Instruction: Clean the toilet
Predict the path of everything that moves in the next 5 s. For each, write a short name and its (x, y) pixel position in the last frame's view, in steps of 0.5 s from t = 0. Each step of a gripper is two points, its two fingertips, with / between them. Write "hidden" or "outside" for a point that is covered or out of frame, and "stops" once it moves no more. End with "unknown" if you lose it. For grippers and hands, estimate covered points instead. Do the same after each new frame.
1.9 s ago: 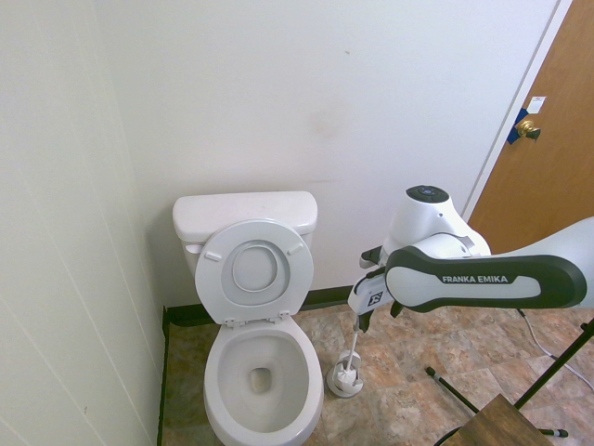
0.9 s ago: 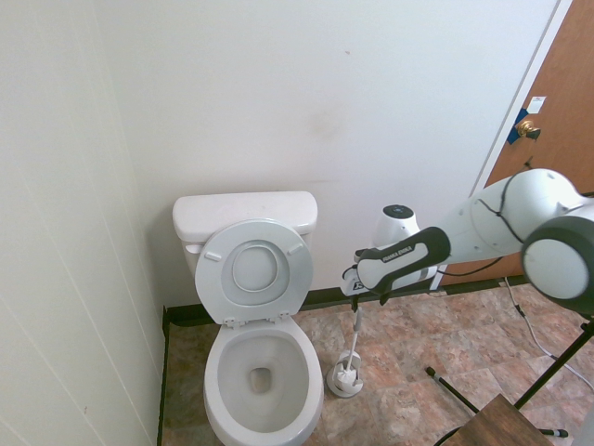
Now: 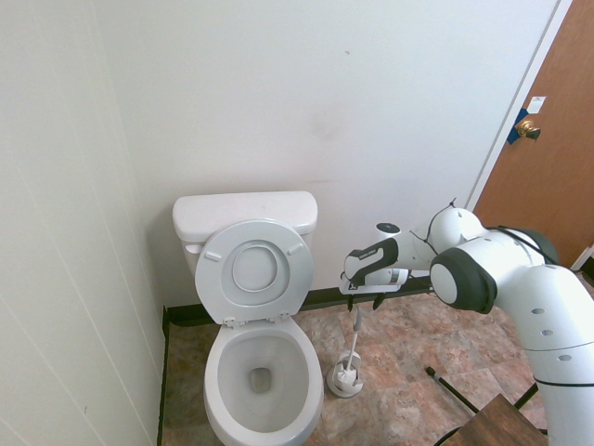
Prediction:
white toilet brush: (351, 355) (351, 355) (351, 355) (352, 356) (354, 357) (356, 360) (364, 354) (369, 335) (347, 320) (312, 331) (297, 340)
robot gripper: (350, 311)/(374, 309) (348, 322)/(371, 320) (347, 321)/(369, 319) (353, 324)/(369, 322) (359, 326)/(369, 325) (365, 333)/(371, 332) (375, 330)/(382, 328) (381, 305)/(389, 303) (357, 287)/(364, 285) (321, 300)/(328, 297) (304, 310)/(312, 308)

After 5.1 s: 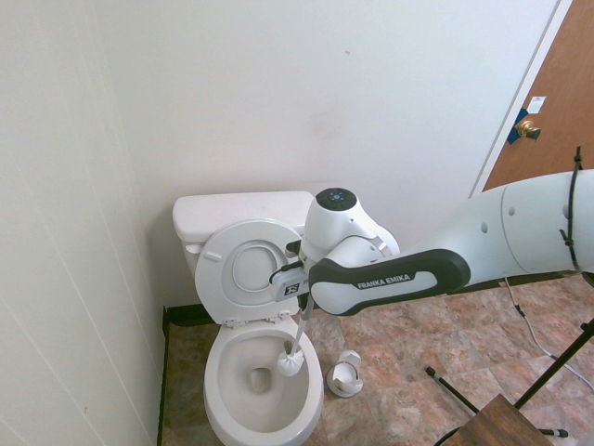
white toilet brush: (296, 341) (266, 351) (250, 351) (241, 354) (239, 365) (251, 367) (269, 357) (263, 355) (250, 353) (254, 331) (292, 305)
robot gripper: (303, 311)/(310, 308) (265, 326)/(272, 323) (247, 331)/(253, 329) (235, 333)/(241, 330) (231, 347)/(238, 344) (247, 351)/(253, 348) (273, 339)/(279, 336) (263, 334)/(270, 331) (245, 329)/(253, 327) (249, 307)/(257, 305) (292, 278)/(300, 275)

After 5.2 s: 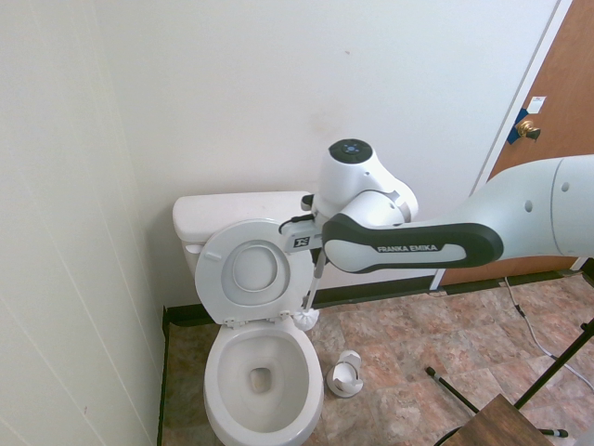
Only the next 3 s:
white toilet brush: (312, 295) (345, 307) (366, 325) (362, 339) (358, 345) (354, 350) (350, 354)
robot gripper: (316, 267)/(324, 264) (349, 280)/(356, 278) (369, 298)/(377, 297) (366, 308)/(374, 307) (362, 313)/(369, 313) (358, 318)/(365, 318) (353, 323)/(360, 323)

